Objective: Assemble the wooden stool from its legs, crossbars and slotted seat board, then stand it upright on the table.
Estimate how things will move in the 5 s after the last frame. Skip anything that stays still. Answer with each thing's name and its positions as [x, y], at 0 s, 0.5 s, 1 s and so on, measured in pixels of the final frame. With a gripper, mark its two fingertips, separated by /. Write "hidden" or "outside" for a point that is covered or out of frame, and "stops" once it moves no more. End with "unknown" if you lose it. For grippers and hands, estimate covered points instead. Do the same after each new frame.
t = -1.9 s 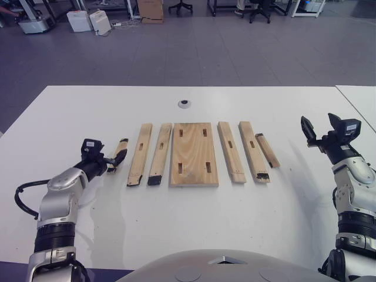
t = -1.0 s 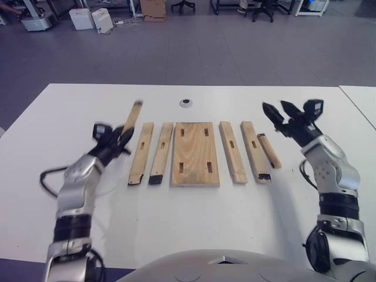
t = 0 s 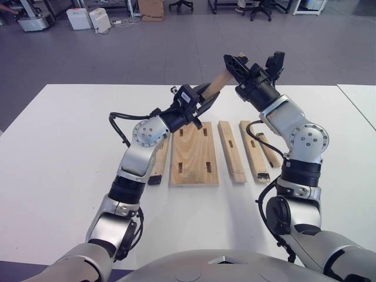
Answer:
short wooden crossbar: [221, 80] [252, 130] [249, 131] [246, 133] [244, 137] [246, 137] [244, 126] [239, 112] [212, 118] [177, 134] [171, 142]
plain wooden leg: [231, 152] [231, 152] [238, 152] [243, 153] [244, 153] [245, 153] [236, 143] [221, 126] [191, 129] [155, 142] [144, 145]
left gripper: [211, 83]/[220, 92] [163, 93]/[180, 98] [164, 94]/[180, 98] [164, 97]/[181, 100] [164, 101]/[181, 104] [166, 103]/[182, 106] [176, 98]/[191, 100] [193, 89]/[204, 88] [175, 102]/[185, 98] [140, 125]/[149, 119] [131, 128]/[141, 123]
right gripper: [224, 55]/[244, 56] [254, 115]/[266, 116] [248, 116]/[257, 116] [243, 124]/[252, 122] [240, 142]/[253, 136] [237, 152]/[251, 144] [229, 147]/[243, 137] [218, 134]/[232, 124] [221, 142]/[234, 130] [229, 161]/[240, 150] [219, 171]/[229, 161]

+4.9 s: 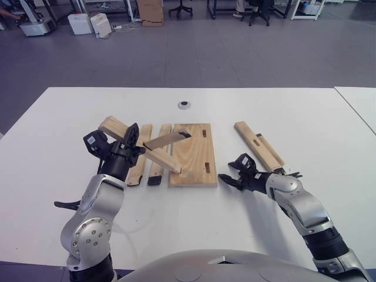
slotted wooden seat board: [193, 155] [193, 159] [206, 159] [214, 159] [214, 159] [214, 159] [214, 159] [214, 158] [213, 158] [214, 158] [222, 151]
short wooden crossbar: [167, 140] [186, 151] [208, 153] [222, 154] [222, 154] [222, 154] [222, 154] [222, 154] [222, 154] [224, 153] [238, 141]
plain wooden leg: [142, 146] [153, 145] [175, 146] [188, 146] [188, 146] [188, 146] [188, 146] [188, 146] [187, 146] [191, 147] [210, 143]
black-tipped wooden leg: [160, 154] [162, 154] [161, 154] [161, 154] [161, 153] [191, 76] [212, 60] [239, 91] [269, 145] [277, 154] [275, 135]
left gripper: [128, 127]/[136, 123] [144, 129]/[158, 124] [170, 106]/[189, 105] [160, 108]/[180, 107] [149, 150]/[165, 151] [172, 91]/[189, 98] [189, 75]/[205, 86] [180, 72]/[198, 87] [157, 70]/[181, 87] [168, 78]/[194, 94] [214, 76]/[241, 98]
right gripper: [218, 175]/[228, 164] [222, 157]/[233, 147] [247, 141]/[261, 134] [270, 127]/[286, 122] [265, 128]/[280, 123] [249, 33]/[263, 32] [242, 10]/[257, 10] [256, 51]/[271, 53] [288, 120]/[300, 124] [294, 128]/[307, 132] [282, 107]/[295, 110]

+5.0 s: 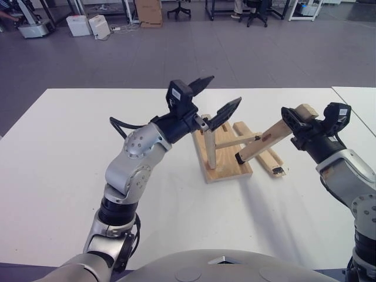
slotted wooden seat board: [222, 151] [224, 151] [226, 150] [224, 149] [222, 148] [212, 160] [205, 172] [209, 167] [208, 161] [206, 155] [208, 154]
short wooden crossbar: [238, 141] [240, 141] [241, 141] [239, 142] [236, 143] [210, 157] [187, 168] [192, 156] [195, 133] [197, 110] [201, 106]
plain wooden leg: [210, 143] [214, 143] [216, 143] [213, 141] [208, 140] [182, 144] [161, 145] [167, 137] [171, 122] [174, 106] [178, 103]
black-tipped wooden leg: [275, 135] [271, 134] [270, 132] [270, 133] [268, 135] [239, 160] [212, 183] [217, 169] [219, 136] [221, 104] [224, 99]
left gripper: [214, 76]/[241, 98] [221, 90]/[246, 111] [221, 94]/[247, 114] [217, 37]/[256, 53] [212, 42]/[246, 58] [176, 118]/[195, 137] [153, 166]/[164, 188] [169, 157]/[178, 181] [167, 140]/[178, 160] [165, 122]/[179, 140] [160, 116]/[178, 131]
right gripper: [282, 107]/[295, 110] [273, 108]/[286, 109] [255, 124]/[274, 125] [286, 74]/[307, 68] [285, 59]/[299, 52] [234, 124]/[245, 109] [216, 160]/[226, 137] [238, 137]/[248, 118] [246, 126]/[261, 109] [253, 115]/[274, 99] [271, 140]/[288, 132]

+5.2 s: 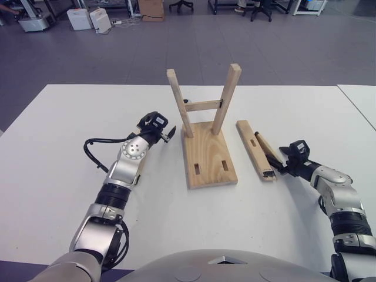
short wooden crossbar: [270, 149] [269, 149] [261, 78] [246, 76] [233, 89] [140, 113] [122, 132] [123, 133] [123, 132] [123, 132] [132, 109]
black-tipped wooden leg: [139, 154] [139, 154] [139, 154] [139, 154] [139, 154] [139, 154] [139, 153] [137, 153] [131, 155] [130, 154] [142, 131]
left gripper: [157, 112]/[176, 126] [150, 101]/[175, 109] [203, 62]/[219, 61] [223, 56]/[239, 53] [227, 59]/[240, 58] [128, 99]/[135, 97] [110, 121]/[117, 118] [113, 123]/[120, 120] [116, 124]/[124, 121] [120, 132]/[130, 131] [133, 126]/[148, 128]
right gripper: [266, 155]/[279, 147] [264, 152]/[274, 149] [258, 88]/[276, 88] [243, 95]/[263, 90] [231, 105]/[250, 99] [260, 108]/[266, 105] [260, 119]/[267, 118] [257, 121]/[264, 119] [254, 123]/[261, 121] [256, 120]/[263, 118] [250, 96]/[260, 94]

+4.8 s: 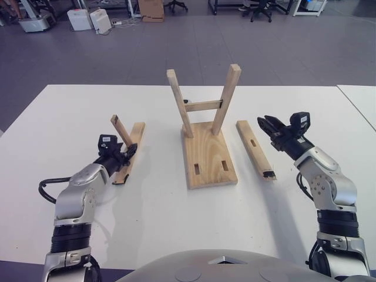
slotted wooden seat board: [209, 154] [209, 154] [209, 154] [209, 154] [209, 154] [210, 154] [213, 153] [213, 152] [214, 151] stops
short wooden crossbar: [122, 132] [147, 74] [171, 17] [197, 50] [223, 104] [237, 137] [234, 138] [228, 140] [225, 140] [228, 138] [228, 138]
black-tipped wooden leg: [129, 153] [161, 96] [192, 40] [220, 65] [246, 112] [262, 138] [263, 134] [257, 133] [255, 131] [258, 128] [258, 128]
black-tipped wooden leg: [256, 150] [256, 150] [256, 150] [255, 151] [255, 151] [255, 151] [255, 151] [254, 151] [254, 151] [254, 132] [251, 84]
left gripper: [122, 143]/[137, 144] [148, 100]/[165, 103] [174, 56]/[194, 63] [174, 71]/[194, 80] [167, 100]/[189, 112] [161, 116]/[183, 129] [155, 112]/[178, 123] [156, 112]/[180, 122] [158, 112]/[181, 121] [163, 95]/[185, 103] [179, 59]/[200, 64]
right gripper: [257, 118]/[265, 115] [240, 64]/[253, 63] [222, 11]/[240, 10] [235, 38]/[252, 39] [256, 86]/[270, 88] [267, 113]/[279, 116] [263, 110]/[275, 111] [255, 111]/[266, 111] [268, 80]/[284, 80] [291, 34]/[314, 31] [273, 37]/[297, 25]

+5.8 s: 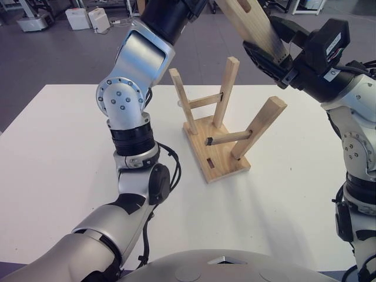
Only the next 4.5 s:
slotted wooden seat board: [215, 149] [215, 149] [215, 149] [208, 147] [200, 145] [198, 145] [200, 144] [203, 145] [208, 145] [212, 146]
short wooden crossbar: [228, 138] [228, 138] [228, 138] [215, 136] [198, 134] [196, 133] [200, 133] [206, 135] [211, 137] [217, 140]
plain wooden leg: [184, 102] [184, 102] [184, 102] [182, 99] [180, 95] [182, 93] [183, 92] [185, 93] [188, 95] [191, 97]
black-tipped wooden leg: [226, 93] [226, 93] [226, 93] [225, 94] [223, 95] [224, 96] [227, 95] [229, 95] [232, 96] [236, 97]
black-tipped wooden leg: [258, 128] [258, 128] [258, 128] [246, 130] [230, 131] [227, 133] [231, 133] [237, 133] [243, 133] [250, 134]
black-tipped wooden leg: [247, 9] [205, 56] [162, 104] [156, 118] [159, 124] [167, 127] [172, 127] [177, 128] [182, 130] [187, 132]
left gripper: [206, 0]/[224, 0] [176, 41]/[192, 39] [147, 82]/[159, 78] [145, 95]/[157, 92] [151, 102]/[162, 99] [160, 106]/[172, 104] [165, 103]/[185, 103] [173, 90]/[195, 94] [179, 78]/[201, 84] [184, 65]/[206, 75]
right gripper: [244, 42]/[270, 16] [257, 80]/[278, 63] [269, 119]/[286, 109] [252, 138]/[265, 128] [226, 151]/[237, 140] [218, 159]/[227, 147] [219, 159]/[229, 147] [226, 145]/[236, 133] [234, 120]/[247, 111] [243, 96]/[258, 88]

